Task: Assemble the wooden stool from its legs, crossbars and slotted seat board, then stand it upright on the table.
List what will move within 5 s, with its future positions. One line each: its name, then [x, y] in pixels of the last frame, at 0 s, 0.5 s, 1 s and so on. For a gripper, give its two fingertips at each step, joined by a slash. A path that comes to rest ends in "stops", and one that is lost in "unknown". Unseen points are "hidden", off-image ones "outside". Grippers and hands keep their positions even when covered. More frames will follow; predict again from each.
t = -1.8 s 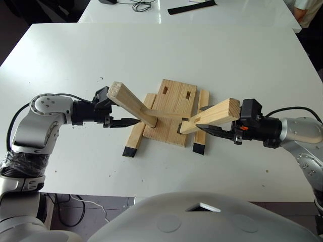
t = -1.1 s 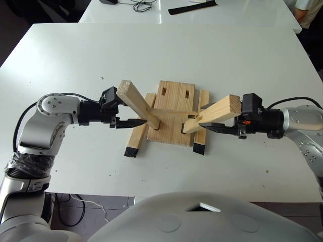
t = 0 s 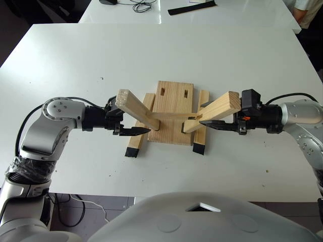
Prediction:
wooden leg: [139, 111] [142, 113] [146, 108] [147, 106] [147, 106] [147, 107] [145, 108] [142, 108] [140, 107] [137, 106] [140, 103]
thin wooden crossbar: [174, 116] [176, 116] [179, 112] [180, 111] [180, 111] [179, 110] [178, 111] [176, 111] [173, 110] stops
left gripper: [151, 130]/[146, 111] [153, 133]/[149, 112] [158, 127]/[153, 107] [160, 126]/[157, 106] [161, 126]/[158, 106] [160, 126]/[157, 106] [155, 125]/[152, 107] [150, 125]/[146, 107] [153, 81]/[147, 63] [147, 40]/[138, 21] [120, 33]/[118, 12]

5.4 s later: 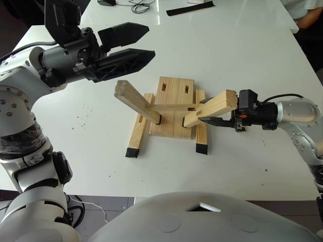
slotted wooden seat board: [173, 107] [173, 107] [173, 107] [173, 108] [172, 107] [170, 106] [170, 105] [170, 105] [171, 106] [174, 111] [177, 117]
wooden leg: [139, 104] [138, 103] [139, 103] [140, 103] [140, 103] [139, 102] [137, 101] [138, 102] [140, 105] [143, 113] [146, 122]
wooden leg: [209, 109] [209, 109] [208, 109] [208, 109] [206, 107] [204, 103] [203, 102] [204, 102] [207, 105] [211, 111] [214, 116]
thin wooden crossbar: [173, 107] [173, 109] [173, 109] [173, 110] [172, 109] [170, 106] [170, 104] [170, 104] [172, 107] [176, 114] [180, 122]
left gripper: [155, 53]/[149, 29] [171, 74]/[165, 51] [176, 77]/[170, 54] [178, 94]/[174, 65] [180, 103]/[178, 71] [183, 103]/[182, 72] [187, 100]/[187, 69] [188, 86]/[186, 57] [182, 57]/[174, 33] [180, 60]/[172, 38] [184, 94]/[180, 72]
right gripper: [198, 118]/[199, 102] [197, 118]/[199, 102] [197, 118]/[198, 102] [196, 118]/[198, 102] [195, 115]/[196, 100] [194, 111]/[194, 96] [193, 110]/[194, 95] [193, 111]/[194, 95] [196, 114]/[196, 99] [200, 121]/[199, 104] [203, 127]/[202, 110]

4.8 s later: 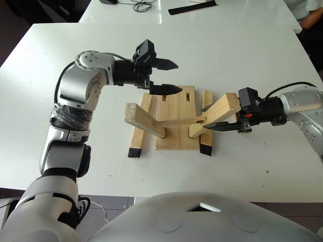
slotted wooden seat board: [177, 117] [176, 117] [176, 117] [176, 117] [176, 118] [175, 118] [174, 118] [173, 119] [173, 119] [171, 122] [174, 121]
wooden leg: [146, 122] [145, 122] [144, 122] [143, 123] [143, 123] [142, 123] [141, 123] [140, 125] [140, 126] [139, 131] [142, 130]
wooden leg: [214, 116] [213, 116] [212, 117] [211, 117] [210, 118] [210, 118] [209, 118] [208, 119] [208, 119] [208, 121] [212, 122]
thin wooden crossbar: [180, 122] [179, 122] [178, 122] [177, 123] [176, 123] [176, 123] [175, 124] [174, 125] [174, 126] [174, 128] [177, 129]
left gripper: [183, 89]/[179, 67] [188, 98]/[187, 75] [190, 114]/[193, 90] [189, 123]/[192, 101] [190, 120]/[192, 100] [194, 106]/[194, 87] [198, 93]/[197, 73] [192, 120]/[192, 100] [192, 103]/[193, 83] [189, 128]/[191, 108] [160, 129]/[159, 108]
right gripper: [203, 127]/[202, 110] [202, 127]/[201, 110] [201, 127]/[199, 111] [200, 127]/[199, 111] [200, 128]/[198, 111] [199, 128]/[198, 112] [198, 128]/[197, 112] [197, 129]/[196, 113] [198, 130]/[196, 113] [198, 132]/[196, 115] [201, 133]/[200, 116]

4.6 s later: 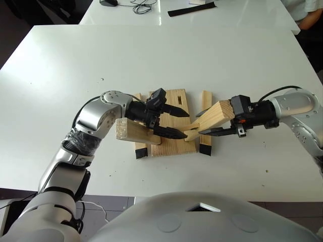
slotted wooden seat board: [171, 122] [175, 121] [179, 119] [182, 116] [188, 111] [197, 104] [192, 103] [177, 106] stops
wooden leg: [138, 133] [143, 129] [147, 125] [150, 121] [156, 112] [164, 103] [163, 104] [155, 109] [153, 109] [152, 108] [158, 109]
wooden leg: [208, 122] [213, 123] [218, 123] [220, 117] [223, 109] [231, 95] [229, 89] [216, 96] [215, 96] [213, 97] [218, 95]
thin wooden crossbar: [174, 129] [178, 129] [182, 128] [185, 123] [189, 114] [196, 103] [195, 101] [185, 106] [184, 106] [183, 106] [186, 105]
wooden leg with black taped end: [206, 123] [208, 123] [209, 123] [209, 123] [214, 123] [222, 122] stops
left gripper: [188, 136]/[190, 116] [153, 127]/[152, 106] [131, 123]/[127, 99] [151, 130]/[149, 105] [156, 121]/[152, 98] [164, 112]/[157, 91] [163, 113]/[157, 90] [154, 118]/[151, 92] [160, 124]/[155, 100] [166, 130]/[160, 107] [168, 128]/[163, 104]
right gripper: [198, 133]/[196, 116] [202, 133]/[201, 117] [206, 133]/[206, 116] [208, 128]/[208, 111] [208, 123]/[210, 107] [209, 119]/[213, 104] [206, 119]/[213, 103] [199, 123]/[209, 106] [200, 125]/[207, 110] [200, 128]/[204, 113] [190, 94]/[194, 87]

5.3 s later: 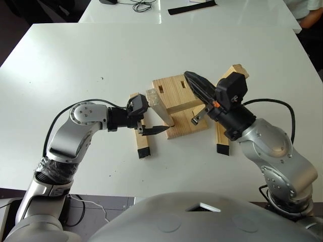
slotted wooden seat board: [178, 106] [178, 105] [177, 105] [177, 105] [177, 105] [178, 106] [187, 110] [215, 123] [219, 123] [214, 126] [206, 131]
wooden leg: [161, 109] [159, 108] [158, 108] [158, 108] [160, 108] [164, 108] [170, 109] [181, 105] [185, 105] [180, 112] [174, 136]
wooden leg: [220, 94] [218, 93] [218, 93] [218, 93] [218, 93] [221, 92] [227, 100] [243, 137] [247, 140] [246, 145] [250, 151]
thin wooden crossbar: [188, 105] [187, 104] [187, 104] [187, 104] [188, 104] [191, 104] [197, 108] [210, 125] [213, 125] [210, 131] [209, 144]
wooden leg with black taped end: [222, 122] [221, 122] [221, 122] [221, 122] [221, 122] [222, 122] [226, 124] [246, 134] [250, 137] [246, 136] [239, 134]
short crossbar with black taped ends: hidden hidden hidden [237, 115] [237, 116] [237, 116] [239, 116] [249, 119] [254, 123] [253, 118] [252, 117]
left gripper: [170, 127]/[164, 102] [170, 125]/[164, 101] [168, 122]/[162, 99] [168, 122]/[162, 98] [172, 123]/[167, 99] [176, 124]/[172, 100] [178, 125]/[173, 101] [175, 124]/[170, 101] [160, 118]/[154, 97] [161, 117]/[156, 96] [169, 114]/[163, 93]
right gripper: [184, 74]/[188, 72] [180, 78]/[183, 76] [225, 79]/[231, 76] [255, 71]/[271, 64] [242, 71]/[267, 52] [227, 89]/[253, 61] [230, 69]/[259, 59] [235, 83]/[264, 72] [266, 99]/[297, 84] [251, 102]/[280, 85] [240, 103]/[266, 83]

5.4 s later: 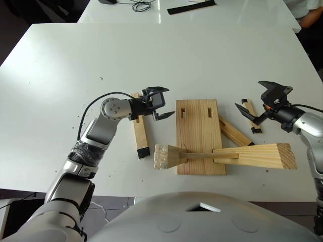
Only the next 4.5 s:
slotted wooden seat board: [199, 136] [199, 134] [198, 133] [197, 132] [194, 128] [193, 122] [190, 124] [188, 122] [184, 120] [186, 116]
wooden leg: [171, 157] [169, 154] [168, 151] [165, 150] [156, 142] [172, 137] [181, 135] [176, 130] [164, 125] [159, 114]
wooden leg: [253, 156] [252, 154] [250, 152] [245, 149] [233, 133] [239, 115] [243, 116] [239, 113] [230, 117] [226, 118]
thin wooden crossbar: [209, 156] [208, 154] [206, 152] [202, 150] [193, 140] [204, 129] [209, 129] [205, 126] [194, 125] [191, 120]
wooden leg with black taped end: [234, 133] [233, 131] [232, 129] [232, 128] [233, 127] [237, 123] [243, 122] stops
left gripper: [175, 111]/[170, 90] [181, 113]/[177, 91] [187, 116]/[184, 93] [183, 110]/[181, 87] [177, 110]/[176, 87] [172, 107]/[171, 84] [171, 103]/[168, 81] [156, 111]/[149, 89] [163, 136]/[157, 112] [153, 115]/[147, 91]
right gripper: [235, 103]/[258, 82] [229, 111]/[251, 90] [224, 118]/[243, 98] [220, 116]/[239, 96] [222, 116]/[240, 94] [236, 119]/[254, 94] [235, 116]/[254, 90] [234, 134]/[256, 113] [211, 147]/[230, 124] [213, 135]/[235, 117]

